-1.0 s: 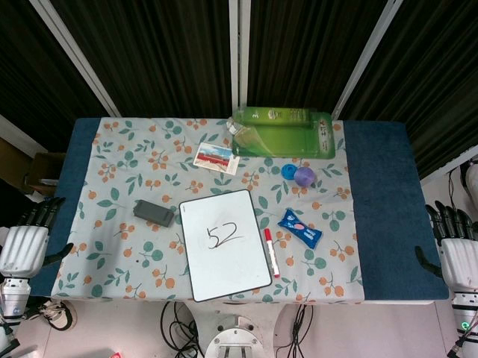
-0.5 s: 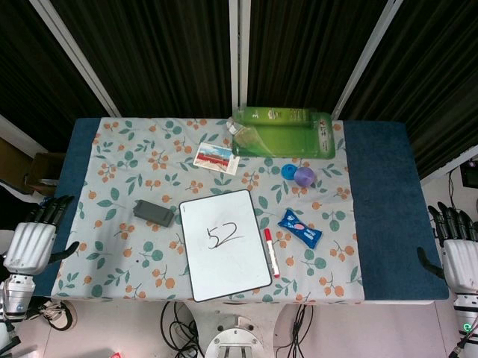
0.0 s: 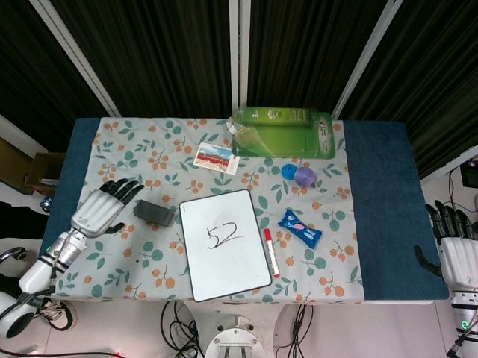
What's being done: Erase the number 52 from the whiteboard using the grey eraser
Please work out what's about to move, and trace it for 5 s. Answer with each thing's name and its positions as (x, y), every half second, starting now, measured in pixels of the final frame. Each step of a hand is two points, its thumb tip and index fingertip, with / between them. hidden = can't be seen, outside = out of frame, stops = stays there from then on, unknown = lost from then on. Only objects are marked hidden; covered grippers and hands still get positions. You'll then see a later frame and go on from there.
grey eraser: (154, 213) (154, 213) (154, 214) (153, 216) (153, 214) (160, 207) (198, 228) (218, 244) (218, 239) (212, 222) (221, 228)
left robot hand: (124, 224)/(143, 186) (141, 224)/(162, 195) (147, 223)/(161, 202) (149, 222)/(162, 205) (150, 222)/(162, 204) (156, 216)/(167, 197) (192, 237)/(207, 219) (211, 252)/(229, 236) (211, 247)/(230, 230) (206, 231)/(223, 212) (214, 237)/(231, 218)
right robot hand: (417, 245)/(426, 204) (426, 248)/(438, 207) (425, 248)/(437, 206) (423, 247)/(435, 206) (423, 248)/(435, 207) (423, 248)/(435, 206) (427, 248)/(440, 207) (433, 250)/(448, 209) stops

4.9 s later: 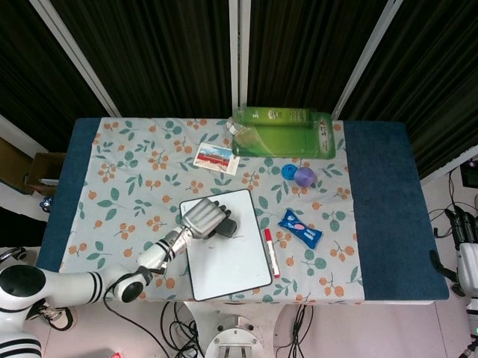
grey eraser: (218, 225) (231, 241) (238, 243) (233, 225) (222, 210) (211, 224) (209, 245) (203, 240) (194, 221) (150, 210) (131, 208)
left robot hand: (212, 233)/(229, 215) (224, 249)/(242, 233) (231, 252)/(250, 235) (227, 234)/(244, 216) (217, 220)/(231, 201) (206, 233)/(220, 214) (204, 253)/(219, 235) (198, 249)/(213, 231) (190, 231)/(204, 212) (149, 220)/(157, 199) (125, 218)/(127, 191)
right robot hand: (432, 250)/(446, 209) (431, 250)/(444, 209) (432, 250)/(445, 210) (434, 251)/(448, 210) (435, 250)/(449, 210) (430, 249)/(443, 209) (429, 249)/(441, 209) (429, 250)/(441, 209) (429, 250)/(441, 210) (425, 248)/(436, 208) (424, 247)/(435, 206)

